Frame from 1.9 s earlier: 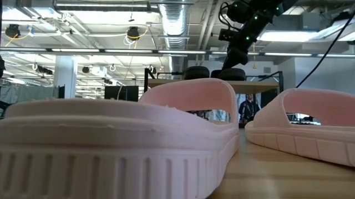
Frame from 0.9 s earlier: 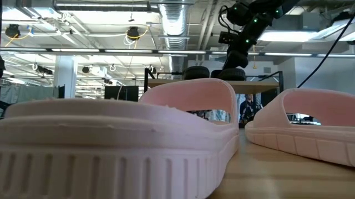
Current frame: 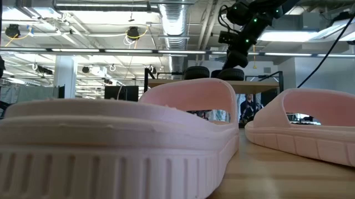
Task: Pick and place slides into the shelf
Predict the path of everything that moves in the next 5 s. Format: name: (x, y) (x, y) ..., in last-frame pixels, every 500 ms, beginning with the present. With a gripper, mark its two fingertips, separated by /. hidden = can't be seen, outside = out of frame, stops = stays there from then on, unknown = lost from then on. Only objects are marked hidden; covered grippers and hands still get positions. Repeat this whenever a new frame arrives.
robot's right gripper: (221, 72)/(221, 72) (221, 72)/(221, 72) (221, 72)/(221, 72) (220, 72)/(220, 72) (220, 72)/(220, 72) (220, 72)/(220, 72) (221, 73)/(221, 72) (221, 74)/(221, 72) (221, 73)/(220, 71) (223, 64)/(223, 62) (238, 21)/(237, 22)

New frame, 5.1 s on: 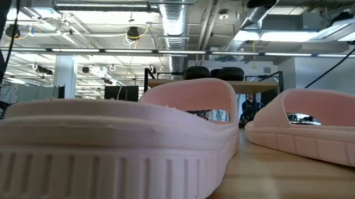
pink slide sandal: (125, 140) (125, 140) (125, 140) (125, 140) (125, 140) (125, 140) (125, 140) (132, 136) (157, 111) (175, 102) (183, 108)
robot's left gripper: outside (193, 9)/outside outside outside (221, 14)/(223, 4) (210, 55)/(208, 51) (195, 77)/(191, 79) (190, 89)/(190, 93) (173, 85)/(173, 86) (179, 83)/(179, 83) (184, 96)/(184, 96)
robot's right gripper: (246, 8)/(245, 10) outside outside outside outside outside outside outside outside stops

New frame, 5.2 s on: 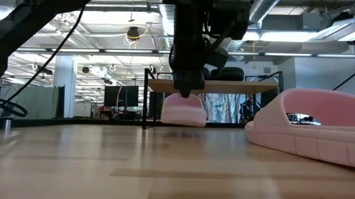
pink slide sandal: (184, 111) (172, 100) (160, 89) (156, 92) (159, 103) (162, 114) (161, 116) (160, 118) stops
robot's left gripper: (183, 97)/(183, 97) (175, 90)/(175, 90) (162, 86)/(162, 86) (167, 88)/(167, 88) (164, 103)/(164, 103) (165, 103)/(165, 103) (165, 106)/(165, 106) (164, 107)/(165, 108) (164, 107)/(166, 110) (159, 109)/(159, 112) (164, 108)/(165, 111)

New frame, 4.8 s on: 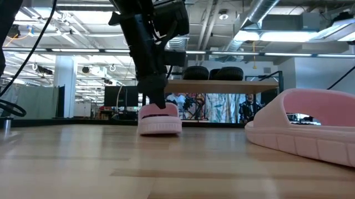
robot's left gripper: (163, 106)/(163, 110) (165, 109)/(165, 111) (169, 108)/(169, 108) (169, 107)/(169, 109) (168, 108)/(168, 111) (168, 107)/(167, 111) (167, 105)/(167, 109) (167, 86)/(166, 90) (148, 45)/(149, 46) (138, 31)/(140, 34) (131, 33)/(133, 35)
robot's right gripper: outside outside outside outside outside outside outside outside outside (326, 24)/(315, 29) (329, 58)/(317, 61)

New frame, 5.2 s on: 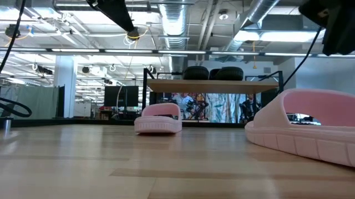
pink slide sandal: (313, 127) (313, 127) (313, 127) (296, 124) (266, 118) (237, 114) (215, 117) (205, 115) (202, 116) (201, 121) (201, 121)
robot's right gripper: (340, 55)/(326, 58) (341, 92)/(321, 90) (334, 104)/(311, 98) (306, 100)/(305, 99) (268, 95)/(268, 95) (225, 96)/(225, 96) (211, 104)/(211, 104) (203, 104)/(203, 104) (199, 104)/(199, 103) (199, 106)/(199, 103) (204, 96)/(204, 94)

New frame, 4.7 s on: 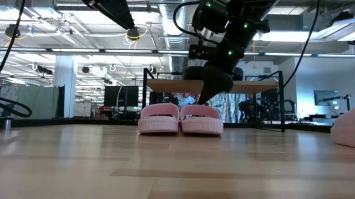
robot's left gripper: (129, 30)/(133, 30) (132, 28)/(136, 28) (139, 26)/(142, 26) (142, 62)/(141, 60) (145, 87)/(145, 87) (153, 115)/(153, 115) (158, 115)/(158, 115) (159, 115)/(159, 115) (159, 118)/(159, 118) (156, 134)/(156, 134) (159, 135)/(159, 135)
robot's right gripper: (199, 105)/(200, 102) (213, 81)/(214, 79) (265, 52)/(262, 53) (234, 71)/(231, 72) (200, 90)/(200, 90) (200, 102)/(200, 102) (199, 111)/(199, 111) (202, 118)/(202, 118) (202, 118)/(202, 118) (207, 124)/(207, 124) (209, 128)/(209, 128)

